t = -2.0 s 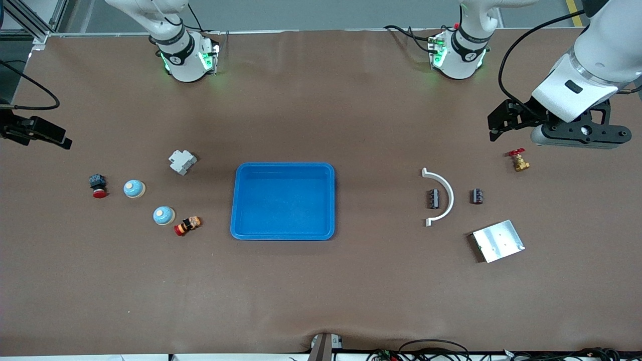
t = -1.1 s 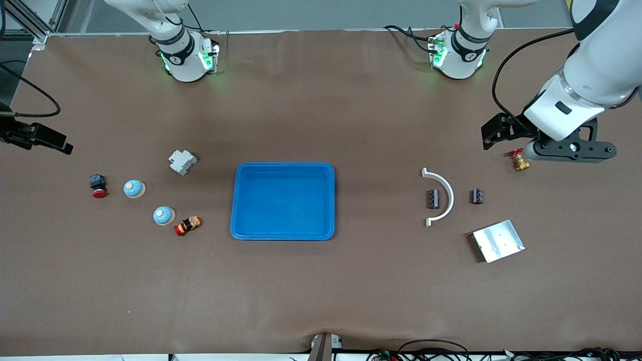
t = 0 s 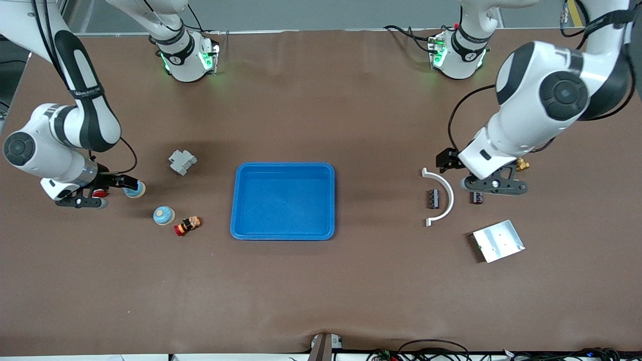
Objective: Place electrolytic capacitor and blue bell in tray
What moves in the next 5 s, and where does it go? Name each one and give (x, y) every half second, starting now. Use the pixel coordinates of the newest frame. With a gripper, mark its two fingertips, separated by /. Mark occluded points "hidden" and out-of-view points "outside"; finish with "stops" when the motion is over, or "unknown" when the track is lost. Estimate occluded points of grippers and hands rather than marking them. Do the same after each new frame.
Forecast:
blue bell: (133, 189) (133, 189) (133, 189) (133, 189) (132, 189) (133, 190) (167, 192) (225, 191) (252, 186) (257, 183) (259, 183)
long black electrolytic capacitor: (433, 199) (433, 199) (433, 199) hidden hidden hidden hidden hidden hidden (405, 213) (375, 219)
robot's left gripper: (442, 170)/(477, 174) (427, 182)/(458, 185) (419, 190)/(447, 193) (419, 195)/(446, 197) (418, 195)/(444, 197) (416, 193)/(442, 195) (419, 194)/(437, 196) (425, 197)/(434, 198) (429, 207)/(439, 205) (403, 214)/(411, 206) (370, 219)/(373, 209)
robot's right gripper: (108, 187)/(135, 187) (115, 188)/(141, 188) (120, 187)/(145, 188) (121, 187)/(145, 188) (126, 188)/(143, 188) (120, 188)/(138, 188) (160, 190)/(180, 191) (224, 186)/(243, 189) (246, 182)/(264, 185) (247, 179)/(265, 182) (241, 180)/(266, 185)

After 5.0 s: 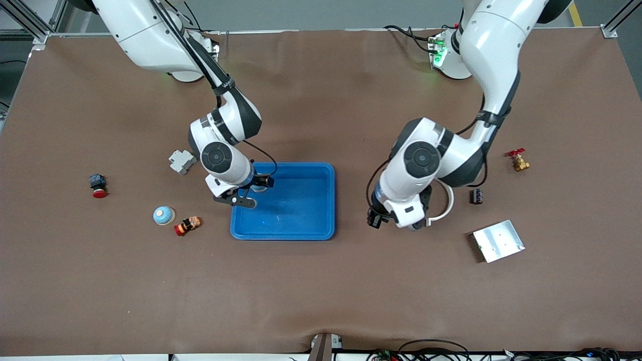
blue bell: (164, 216) (164, 216) (164, 216) (164, 216) (164, 216) (164, 216) (162, 216) (160, 217) (168, 217) (210, 213) (245, 203)
long black electrolytic capacitor: (375, 219) (364, 222) (345, 222) (325, 221) (313, 216) (310, 213) stops
robot's left gripper: (370, 219)/(373, 209) (359, 223)/(360, 213) (340, 223)/(340, 213) (323, 226)/(323, 217) (310, 222)/(310, 213) (306, 221)/(306, 212) (303, 217)/(304, 209) (303, 217)/(304, 208) (304, 221)/(305, 198) (309, 216)/(314, 189) (322, 203)/(339, 179)
robot's right gripper: (241, 180)/(266, 185) (188, 201)/(215, 201) (138, 216)/(166, 207) (144, 220)/(170, 210) (148, 220)/(173, 210) (150, 221)/(175, 211) (154, 221)/(171, 214) (154, 219)/(171, 212) (158, 220)/(176, 214) (201, 214)/(220, 213) (237, 202)/(255, 204)

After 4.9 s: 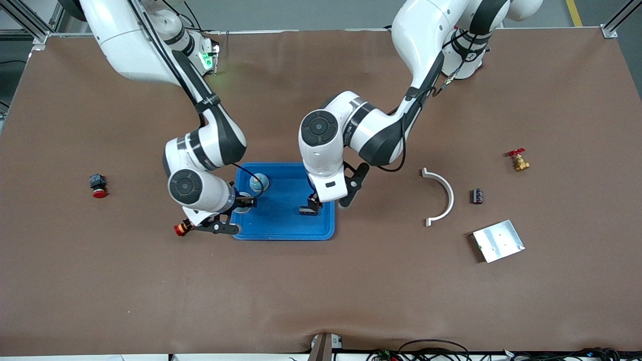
robot's left gripper: (320, 205)/(335, 180) (340, 198)/(362, 179) (355, 184)/(384, 178) (385, 191)/(415, 187) (421, 194)/(451, 191) (444, 194)/(472, 192) (459, 194)/(487, 195) (466, 199)/(492, 200) (468, 198)/(494, 199) (466, 197)/(489, 198) (472, 199)/(482, 199)
robot's right gripper: (233, 202)/(252, 204) (244, 204)/(262, 206) (237, 206)/(263, 210) (190, 209)/(218, 217) (93, 190)/(123, 199) (9, 155)/(44, 161) (2, 149)/(43, 153) (6, 149)/(48, 153) (26, 143)/(68, 144) (24, 142)/(66, 144) (18, 143)/(60, 145)

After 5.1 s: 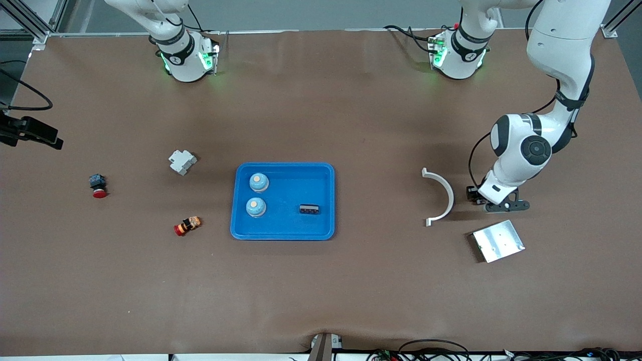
short black electrolytic capacitor: (478, 197) (465, 197) (452, 197) (417, 191) (374, 190) (341, 191) (328, 190) (320, 188) (314, 187) stops
robot's left gripper: (473, 200)/(483, 199) (482, 203)/(490, 199) (454, 202)/(460, 194) (410, 193)/(413, 183) (367, 191)/(368, 180) (337, 192)/(337, 182) (326, 188)/(326, 178) (321, 189)/(321, 180) (314, 190)/(315, 181) stops

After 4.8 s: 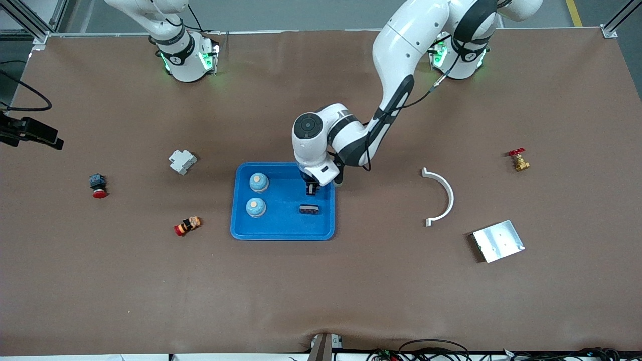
robot's left gripper: (312, 191)/(313, 182) (313, 191)/(313, 182) (313, 193)/(314, 181) (308, 199)/(311, 176) (310, 200)/(313, 177) (311, 198)/(317, 174) (318, 202)/(326, 177) (321, 199)/(336, 176) (323, 197)/(344, 179) (327, 199)/(356, 190) (346, 205)/(377, 200)

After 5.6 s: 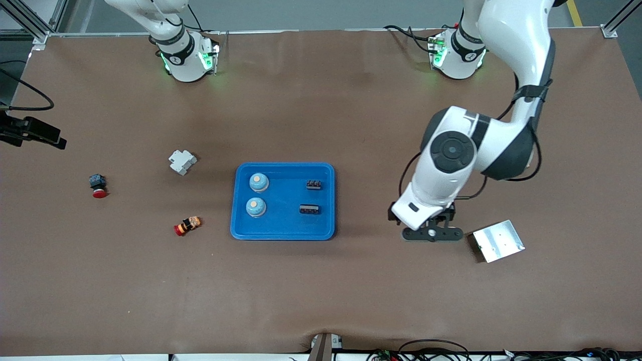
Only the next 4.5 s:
robot's left gripper: (398, 222)/(432, 222) (416, 227)/(451, 227) (431, 220)/(467, 219) (452, 219)/(490, 216) (464, 218)/(502, 214) (492, 211)/(531, 208) (497, 203)/(538, 201) (535, 182)/(578, 185) (538, 164)/(581, 168) (536, 160)/(579, 163)

